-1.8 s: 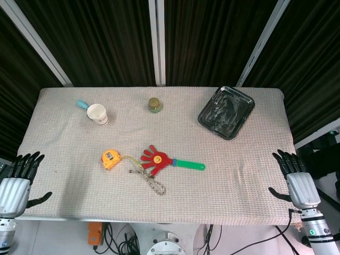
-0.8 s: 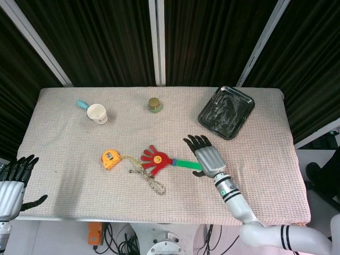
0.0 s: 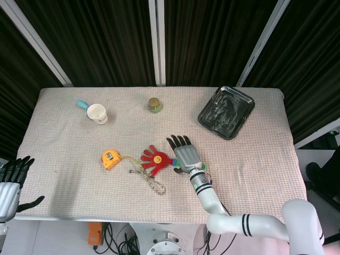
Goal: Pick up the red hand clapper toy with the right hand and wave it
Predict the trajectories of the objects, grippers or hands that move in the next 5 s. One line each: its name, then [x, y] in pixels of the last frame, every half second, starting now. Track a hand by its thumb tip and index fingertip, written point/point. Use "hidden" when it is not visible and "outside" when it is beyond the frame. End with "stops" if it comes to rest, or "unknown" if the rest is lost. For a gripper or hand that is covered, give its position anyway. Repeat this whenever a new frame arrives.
red hand clapper toy: [169, 161] [168, 160] [168, 157] [168, 157] [168, 156] [167, 156] [167, 152] [168, 147] [172, 140] [172, 133] [184, 115]
left robot hand: [44, 197]/[34, 159] [40, 197]/[29, 159] [39, 197]/[27, 159] [38, 198]/[27, 160] [38, 198]/[27, 160] [39, 199]/[28, 161] [40, 199]/[28, 161] [40, 198]/[29, 161] [41, 197]/[29, 160] [42, 196]/[31, 158] [43, 195]/[32, 157]
right robot hand: [174, 169]/[167, 138] [171, 165]/[163, 135] [170, 160]/[164, 136] [169, 159]/[165, 146] [169, 158]/[166, 149] [168, 157]/[166, 150] [168, 154]/[165, 147] [168, 150]/[166, 143] [172, 145]/[172, 137] [175, 140]/[176, 132] [189, 126]/[190, 113]

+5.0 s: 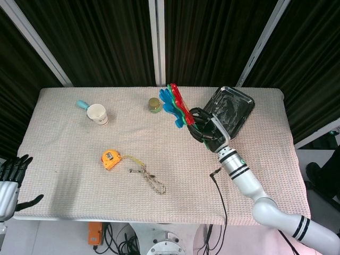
red hand clapper toy: [184, 115] [184, 143] [189, 137] [194, 113] [194, 121] [187, 134] [189, 129] [185, 124] [178, 137] [171, 143] [165, 150]
right robot hand: [189, 126]/[190, 113] [185, 147]/[183, 139] [190, 142]/[189, 132] [197, 127]/[197, 113] [193, 132]/[193, 122] [188, 138]/[187, 130] [190, 134]/[189, 125] [190, 131]/[191, 121] [182, 140]/[182, 132] [173, 147]/[173, 134] [168, 155]/[169, 122]

